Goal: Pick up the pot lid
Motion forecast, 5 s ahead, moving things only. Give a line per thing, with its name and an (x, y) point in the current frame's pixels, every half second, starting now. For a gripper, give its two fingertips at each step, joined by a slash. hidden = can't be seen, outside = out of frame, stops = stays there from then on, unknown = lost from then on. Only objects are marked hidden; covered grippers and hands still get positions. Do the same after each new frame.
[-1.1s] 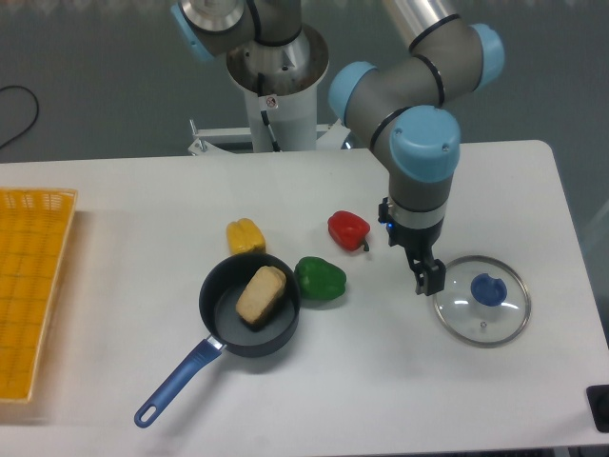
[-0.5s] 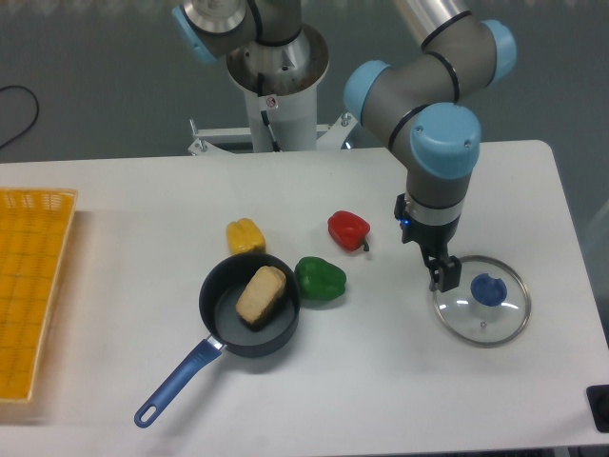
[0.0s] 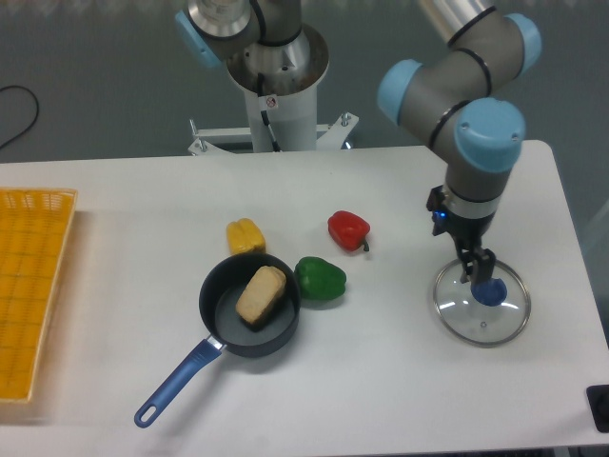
gripper: (466, 277)/(440, 234) (483, 284)/(459, 240) (494, 291)/(473, 247) (494, 301)/(474, 256) (502, 304)/(481, 260) (505, 307)/(484, 264) (505, 311)/(484, 268) (504, 314)/(482, 271) (498, 313)/(479, 274) stops

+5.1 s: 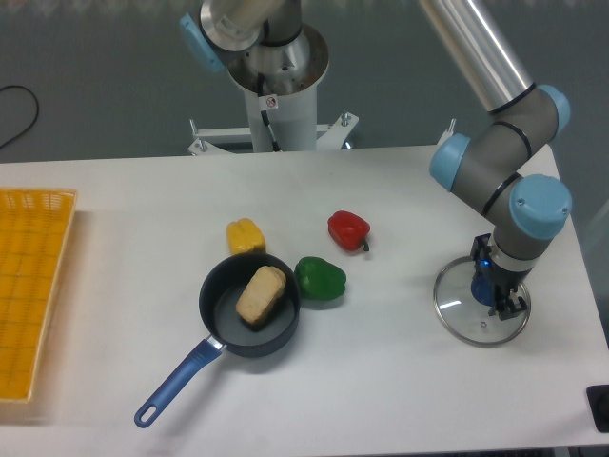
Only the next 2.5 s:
glass pot lid with blue knob: (481, 301) (481, 301) (480, 300) (469, 296) (458, 293) (449, 290)
gripper: (495, 311)/(479, 278) (494, 312)/(479, 281) (493, 311)/(479, 282) (494, 308)/(480, 280) (480, 303)/(465, 274) (456, 301)/(440, 272)

